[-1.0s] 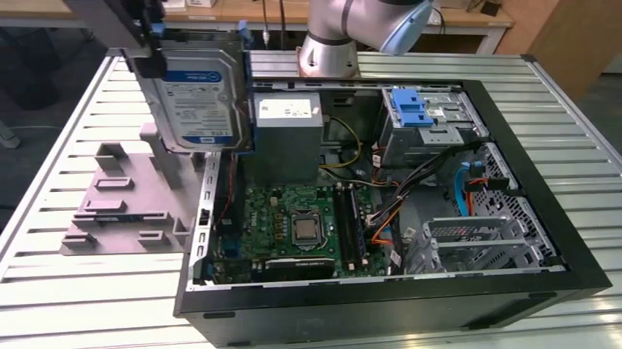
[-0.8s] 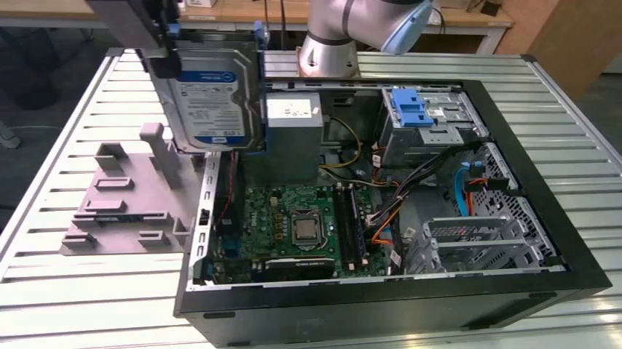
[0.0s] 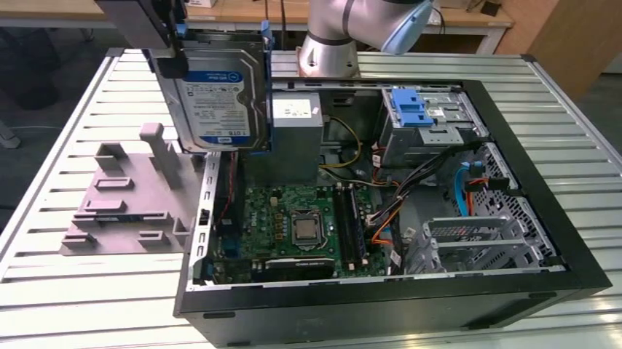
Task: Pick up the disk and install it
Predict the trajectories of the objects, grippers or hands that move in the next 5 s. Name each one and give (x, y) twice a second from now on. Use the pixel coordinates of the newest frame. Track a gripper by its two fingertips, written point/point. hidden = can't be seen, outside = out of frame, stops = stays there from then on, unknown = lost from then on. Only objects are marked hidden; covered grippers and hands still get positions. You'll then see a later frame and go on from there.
hard disk in blue caddy: (215, 95) (215, 95) (217, 95) (219, 95) (220, 95) (221, 95) (222, 95) (224, 95) (226, 95) (229, 95) (232, 95)
gripper: (186, 60)/(181, 75) (185, 60)/(180, 75) (189, 60)/(183, 75) (190, 60)/(185, 75) (191, 60)/(186, 75) (193, 60)/(187, 75) (194, 60)/(189, 75) (196, 60)/(191, 75) (197, 60)/(193, 75) stops

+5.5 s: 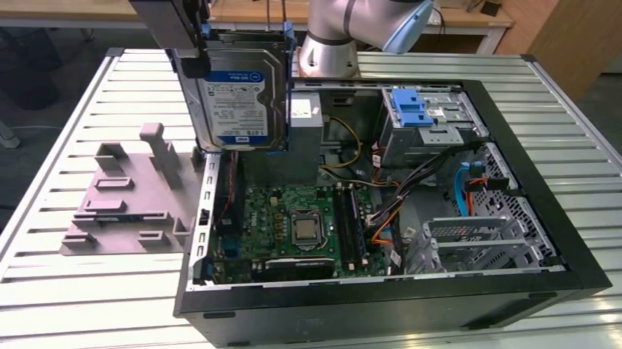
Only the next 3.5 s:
hard disk in blue caddy: (235, 95) (237, 95) (239, 95) (241, 95) (243, 95) (245, 94) stops
gripper: (207, 60)/(203, 75) (209, 60)/(205, 75) (212, 60)/(208, 75) (214, 60)/(210, 75) (216, 60)/(212, 75) (218, 60)/(214, 75) stops

